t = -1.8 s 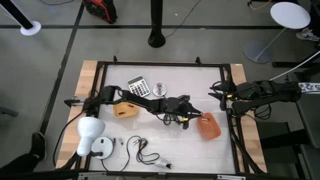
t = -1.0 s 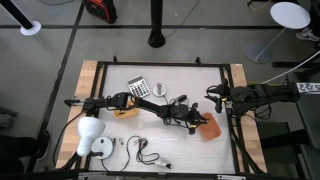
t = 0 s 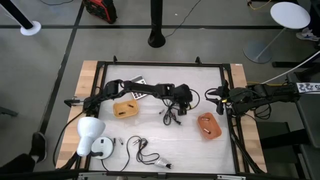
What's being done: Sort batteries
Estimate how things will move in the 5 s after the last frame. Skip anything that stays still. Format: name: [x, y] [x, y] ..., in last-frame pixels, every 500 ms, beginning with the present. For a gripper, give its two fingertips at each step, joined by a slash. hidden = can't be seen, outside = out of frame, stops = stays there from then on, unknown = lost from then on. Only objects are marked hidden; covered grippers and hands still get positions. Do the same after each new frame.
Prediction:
robot's left gripper: [190, 102]/[190, 106] [183, 102]/[182, 105] [182, 103]/[182, 106] [181, 101]/[181, 104] [180, 104]/[180, 106] [181, 106]/[180, 107] [182, 105]/[182, 105] [178, 106]/[178, 106] [178, 105]/[178, 106] [181, 103]/[180, 106] [184, 101]/[183, 104]

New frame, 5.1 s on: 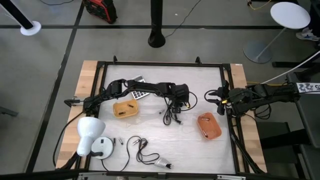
robot's left gripper: [184, 101]/[183, 105] [180, 101]/[179, 104] [179, 104]/[179, 105] [180, 103]/[180, 103] [177, 103]/[177, 104] [176, 100]/[176, 100] [156, 101]/[156, 102] [156, 105]/[156, 106] [150, 103]/[150, 104] [138, 106]/[138, 107] [154, 113]/[154, 114]
robot's right gripper: [207, 100]/[208, 95] [208, 100]/[209, 95] [208, 100]/[209, 95] [208, 100]/[209, 95] [208, 100]/[209, 95] [208, 100]/[209, 95] [206, 100]/[207, 96] [204, 102]/[205, 98] [204, 105]/[204, 100] stops

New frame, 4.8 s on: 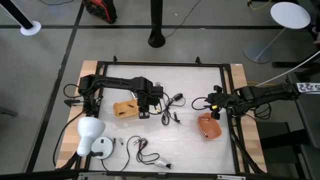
silver and black battery: hidden [193, 120] [200, 121] [206, 122] [206, 124] [206, 127] [206, 129] stops
robot's left gripper: [145, 111]/[145, 112] [181, 115]/[180, 116] [200, 121]/[200, 122] [207, 120]/[207, 121] [208, 115]/[207, 120] [173, 109]/[174, 113] [158, 110]/[159, 114] [162, 109]/[163, 112] [162, 110]/[162, 111] [162, 109]/[162, 109] [183, 103]/[183, 103]
robot's right gripper: [204, 106]/[204, 101] [202, 106]/[203, 101] [199, 102]/[199, 97] [199, 102]/[200, 97] [199, 102]/[200, 97] [200, 102]/[200, 97] [200, 102]/[200, 97] [200, 102]/[200, 97] [200, 102]/[200, 97] [203, 101]/[203, 96] [209, 100]/[209, 95]

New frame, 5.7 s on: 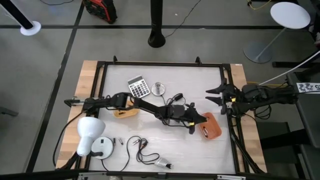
black battery: hidden hidden hidden [175, 115] hidden hidden hidden hidden [139, 105] [135, 106] [131, 108]
robot's left gripper: [207, 119]/[207, 120] [205, 120]/[206, 124] [184, 118]/[183, 123] [160, 102]/[159, 107] [143, 98]/[143, 103] [136, 100]/[136, 105] [132, 101]/[132, 105] [131, 103]/[131, 108] [130, 104]/[130, 109] stops
robot's right gripper: [205, 97]/[206, 92] [199, 100]/[200, 95] [190, 104]/[192, 100] [181, 107]/[183, 104] [173, 111]/[175, 109] [174, 115]/[177, 113] [176, 114]/[177, 113] [169, 111]/[169, 111] [147, 104]/[148, 104] [132, 105]/[133, 104] [131, 106]/[131, 105]

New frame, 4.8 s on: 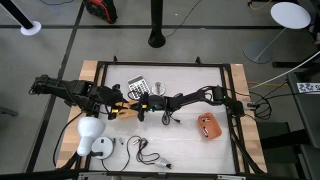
robot's right gripper: [130, 106]/[131, 105] [131, 106]/[132, 103] [144, 113]/[144, 108] [162, 122]/[163, 117] [164, 120]/[166, 116] [166, 118]/[169, 115] [168, 118]/[169, 116] [168, 118]/[168, 117] [161, 115]/[161, 115] [164, 115]/[164, 115] [164, 118]/[164, 115]

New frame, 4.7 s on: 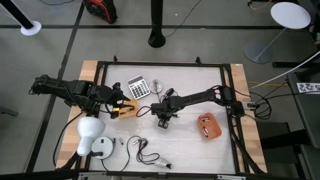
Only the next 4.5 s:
round silver lamp with black cord: [163, 97] [163, 97] [163, 97] [163, 97] [163, 97] [164, 95] [165, 92] [166, 90] stops
robot's right gripper: [164, 117]/[164, 116] [163, 118]/[164, 115] [165, 115]/[166, 112] [168, 125]/[166, 122] [168, 124]/[167, 121] [167, 120]/[166, 120] [166, 119]/[166, 118] [170, 107]/[169, 107] [170, 104]/[170, 104] [170, 104]/[170, 104]

